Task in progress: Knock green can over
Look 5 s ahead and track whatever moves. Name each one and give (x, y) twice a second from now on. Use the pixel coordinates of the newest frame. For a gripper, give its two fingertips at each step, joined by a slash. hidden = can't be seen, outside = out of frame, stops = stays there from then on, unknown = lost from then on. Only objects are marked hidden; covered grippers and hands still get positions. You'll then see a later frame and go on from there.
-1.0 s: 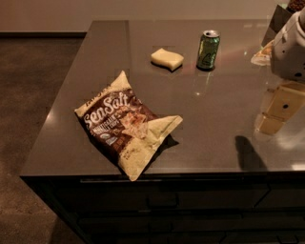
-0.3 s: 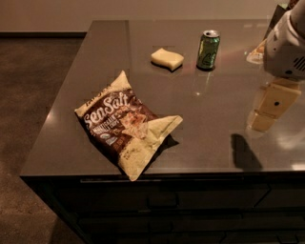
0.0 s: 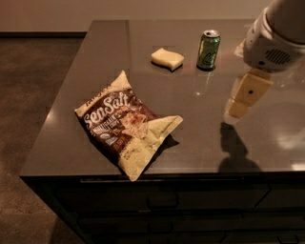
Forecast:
green can: (208, 51) (208, 51) (208, 51) (208, 51) (208, 51) (208, 51) (208, 51) (208, 48) (207, 45) (208, 37) (210, 38)
robot gripper: (230, 121)/(236, 52) (211, 94)/(228, 43) (203, 71)/(222, 40) (199, 57)/(216, 37) (196, 48)/(212, 35) (196, 47)/(210, 35) (193, 48)/(207, 36) (195, 46)/(204, 36) (197, 44)/(202, 37) (198, 38)/(203, 30) (199, 41)/(203, 32)

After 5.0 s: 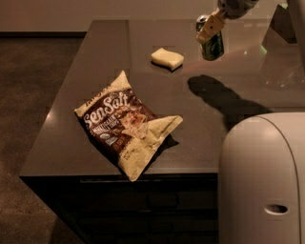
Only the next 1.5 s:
green can: (210, 38) (208, 48) (207, 57) (205, 64)
robot gripper: (199, 41)/(203, 32) (199, 53)/(202, 43) (198, 65)/(201, 54) (198, 73)/(200, 61)

